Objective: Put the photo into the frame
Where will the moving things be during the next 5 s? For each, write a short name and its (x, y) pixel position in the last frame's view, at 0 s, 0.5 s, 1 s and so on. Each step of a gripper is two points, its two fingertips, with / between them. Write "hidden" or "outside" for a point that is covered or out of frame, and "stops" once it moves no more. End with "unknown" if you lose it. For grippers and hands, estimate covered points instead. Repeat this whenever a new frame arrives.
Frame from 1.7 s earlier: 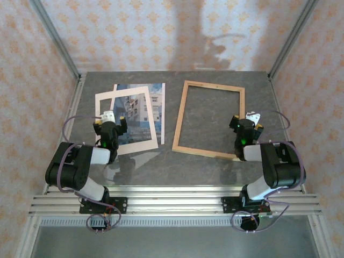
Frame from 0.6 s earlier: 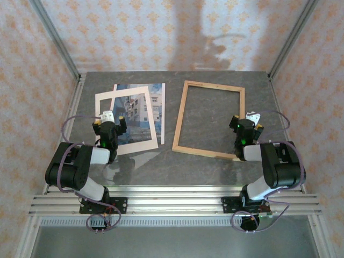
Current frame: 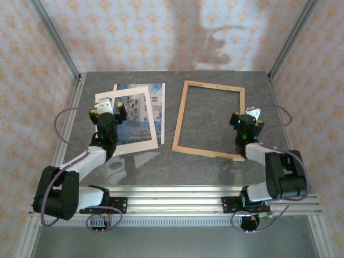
robot's left gripper: (98, 109)/(118, 104) (127, 108)/(144, 103) (141, 116)/(159, 112) (138, 120)/(156, 116) (137, 120)/(155, 115) (132, 120)/(150, 115) (113, 132)/(130, 123) (106, 142)/(122, 132) (107, 144)/(123, 134) stops
robot's right gripper: (239, 115)/(257, 121) (239, 109)/(253, 114) (237, 119)/(247, 121) (239, 120)/(242, 120) (235, 115)/(238, 115) (234, 113)/(242, 113) (205, 102)/(216, 102) (171, 119)/(180, 119) (155, 133)/(163, 132) (154, 141)/(162, 139) (154, 143)/(162, 141)

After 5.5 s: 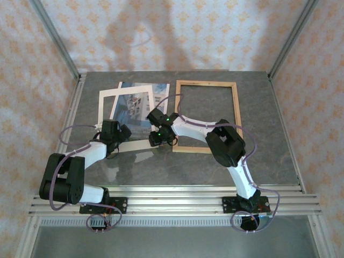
clear plastic sheet: (127, 133) (128, 132) (128, 132) (129, 132) (130, 131) (140, 128) (153, 125) (161, 122) (164, 122) (164, 120) (165, 119)
robot's left gripper: (111, 142)/(126, 131) (112, 140)/(126, 130) (112, 140)/(126, 130) (112, 141)/(126, 130) (112, 141)/(126, 130) (111, 126)/(125, 115) (124, 123)/(139, 113) (141, 127)/(155, 118) (142, 134)/(157, 126) (141, 134)/(156, 127) (140, 137)/(155, 129)
robot's right gripper: (154, 144)/(162, 141) (153, 143)/(161, 142) (152, 142)/(160, 141) (152, 140)/(157, 140) (154, 141)/(154, 141) (156, 131)/(156, 131) (173, 117)/(173, 117) (191, 134)/(191, 134) (190, 134)/(201, 135) (187, 118)/(197, 119) (183, 119)/(188, 120)

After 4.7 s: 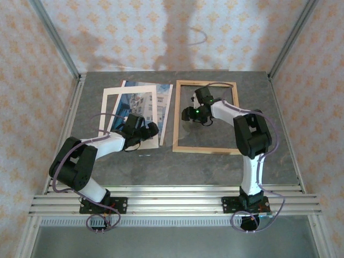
clear plastic sheet: (164, 119) (165, 119) (171, 117) (181, 116) (189, 115) (191, 113) (194, 112) (195, 110) stops
robot's left gripper: (140, 137)/(155, 129) (139, 137)/(154, 129) (139, 132)/(154, 124) stops
robot's right gripper: (184, 118)/(193, 120) (185, 118)/(186, 118) (193, 114)/(193, 114) (212, 115)/(212, 115) (218, 115)/(218, 115) (221, 109)/(221, 109) (224, 110)/(224, 110) (224, 106)/(224, 106) (225, 106)/(225, 106) stops

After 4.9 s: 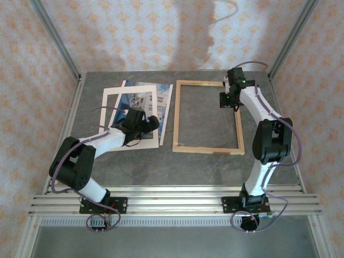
clear plastic sheet: (196, 109) (197, 109) (197, 109) (198, 110) (198, 110) (198, 110) (198, 110) (198, 109) (201, 106) (206, 100) (205, 92)
robot's left gripper: (140, 130)/(155, 122) (140, 130)/(155, 122) (140, 130)/(155, 122) (140, 130)/(155, 122) (140, 130)/(155, 122) (140, 130)/(155, 122) (140, 130)/(155, 122) (140, 130)/(156, 123) (162, 117)/(176, 113) (169, 122)/(179, 121) (167, 126)/(172, 126)
robot's right gripper: (226, 104)/(226, 104) (227, 104)/(227, 104) (227, 107)/(227, 107) (228, 106)/(228, 106) (228, 106)/(228, 106) (229, 106)/(229, 106) (229, 106)/(229, 106) (226, 105)/(226, 105) (230, 100)/(230, 100) (242, 83)/(242, 83) (230, 78)/(230, 78)

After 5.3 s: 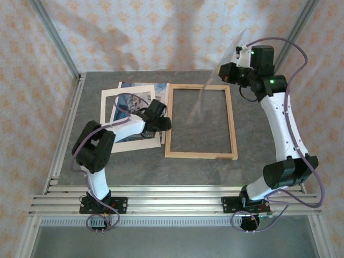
clear plastic sheet: (201, 86) (179, 78) (184, 100) (189, 108) (191, 110) (192, 111) (193, 111) stops
robot's left gripper: (157, 126)/(167, 125) (125, 122)/(138, 116) (128, 124)/(140, 116) (134, 126)/(148, 117) (138, 128)/(153, 120) (140, 127)/(155, 119) stops
robot's right gripper: (219, 71)/(219, 71) (194, 69)/(194, 69) (204, 95)/(204, 95) (212, 107)/(212, 107) (220, 113)/(220, 113) (220, 112)/(220, 112) (219, 108)/(219, 108) (219, 105)/(219, 105) stops

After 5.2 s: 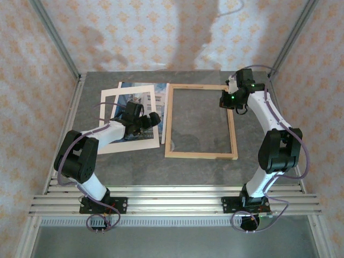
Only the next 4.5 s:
clear plastic sheet: (195, 109) (195, 110) (194, 109) (186, 94) (175, 87) (173, 99) (183, 109) (189, 111) (192, 112) (194, 112)
robot's left gripper: (143, 128)/(157, 120) (143, 127)/(158, 120) (143, 128)/(158, 120) (143, 125)/(157, 117) (133, 128)/(146, 118) (130, 127)/(143, 117) (138, 127)/(152, 118) (138, 127)/(153, 118) (142, 124)/(157, 116) (143, 124)/(158, 116)
robot's right gripper: (221, 105)/(221, 105) (221, 108)/(221, 108) (221, 107)/(221, 107) (210, 89)/(210, 89) (181, 71)/(181, 71) (194, 102)/(194, 102) (205, 110)/(205, 110) (212, 110)/(212, 110) (219, 111)/(219, 111) (219, 110)/(219, 110)

